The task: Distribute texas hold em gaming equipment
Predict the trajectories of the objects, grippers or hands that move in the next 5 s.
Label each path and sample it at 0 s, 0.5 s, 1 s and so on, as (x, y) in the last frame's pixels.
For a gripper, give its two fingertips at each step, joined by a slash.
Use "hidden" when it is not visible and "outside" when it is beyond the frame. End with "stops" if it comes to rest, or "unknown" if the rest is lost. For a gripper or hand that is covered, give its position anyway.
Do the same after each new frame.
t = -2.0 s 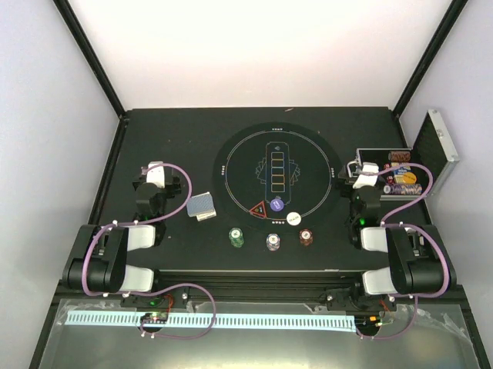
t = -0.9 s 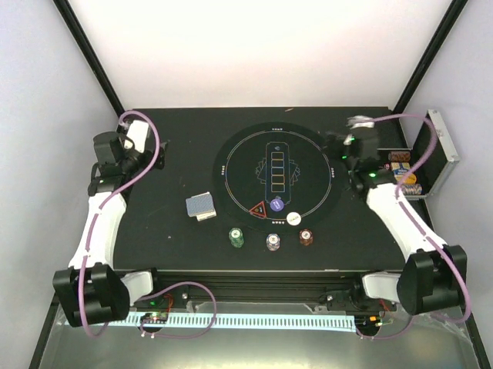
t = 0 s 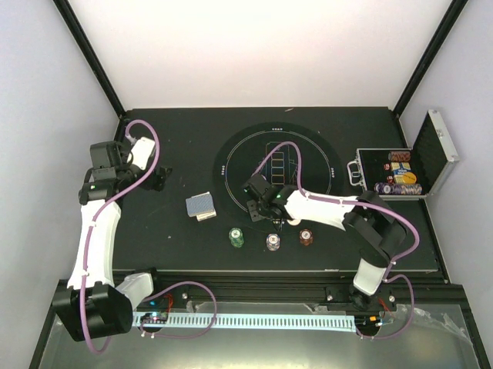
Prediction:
robot's right gripper: (251, 210)/(263, 206) (253, 215)/(265, 211) (257, 218)/(269, 213) (256, 216)/(264, 212) (233, 188)/(239, 185) (229, 181)/(240, 176) (260, 203)/(281, 195) (271, 212)/(284, 208) (271, 204)/(279, 201) (270, 171)/(276, 170) (270, 151)/(276, 150)

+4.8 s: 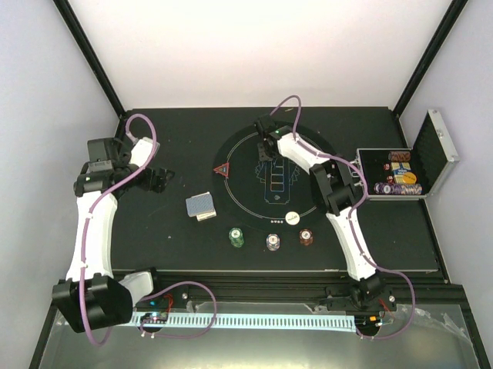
white dealer button: (292, 218) (292, 218) (292, 218) hidden hidden hidden hidden hidden hidden hidden (303, 204)
robot's right gripper: (269, 156)/(276, 155) (271, 151)/(282, 150) (269, 189)/(288, 184) (281, 213)/(295, 209) (284, 216)/(295, 214) (289, 214)/(300, 212) (290, 223)/(300, 222) (293, 216)/(301, 215) (281, 208)/(297, 205) (226, 224)/(251, 212) (227, 237)/(246, 226)

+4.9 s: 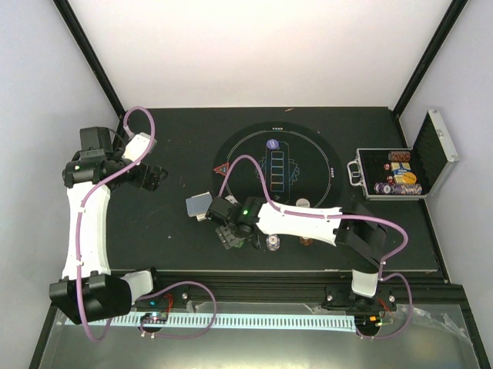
robot's right gripper: (227, 237)/(246, 225) (228, 239)/(245, 228) (231, 238)/(241, 232) (231, 238)/(241, 231) (235, 197)/(246, 193) (233, 183)/(243, 179) (230, 181)/(240, 178) (227, 184)/(246, 177) (225, 203)/(250, 191) (224, 236)/(247, 222) (227, 238)/(244, 228)

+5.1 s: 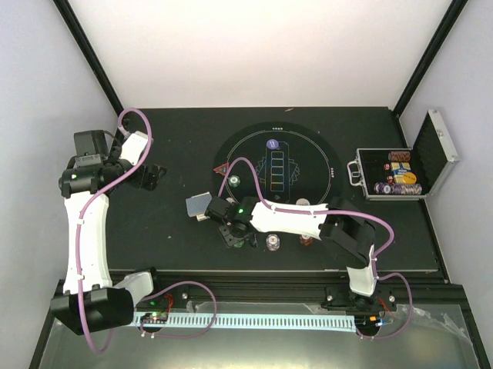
robot's right gripper: (228, 238)/(243, 229) (230, 236)/(240, 230) (234, 225)/(245, 220) (269, 154)/(280, 153) (279, 155)/(289, 154) (277, 152)/(287, 151) (272, 149)/(294, 147) (226, 219)/(250, 205) (222, 243)/(241, 229) (230, 243)/(246, 232) (231, 240)/(241, 234)

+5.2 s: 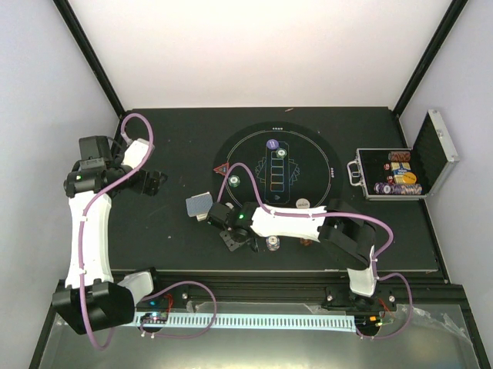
robot's right gripper: (231, 240)/(241, 233) (240, 221)/(251, 215) (283, 204)/(294, 202) (281, 205)/(291, 203) (271, 201)/(292, 195) (260, 236)/(281, 225) (265, 242)/(282, 234) (267, 243)/(280, 237) (266, 243)/(279, 237) (268, 242)/(278, 237) (256, 222)/(267, 217)

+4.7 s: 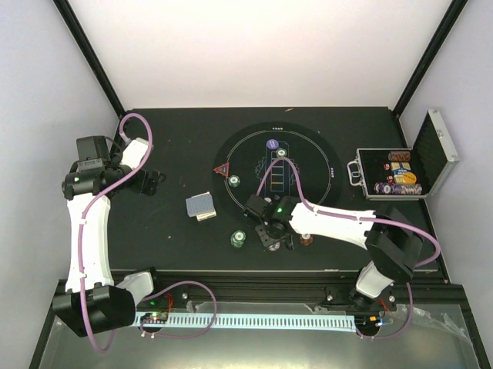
robot's right gripper: (266, 237)/(277, 232) (243, 206)/(253, 200) (232, 198)/(242, 193) (229, 196)/(239, 192) (229, 197)/(247, 188) (260, 233)/(281, 223) (264, 241)/(283, 234) (268, 242)/(279, 238) (268, 240)/(279, 236) (267, 205)/(279, 202) (289, 147)/(300, 147)

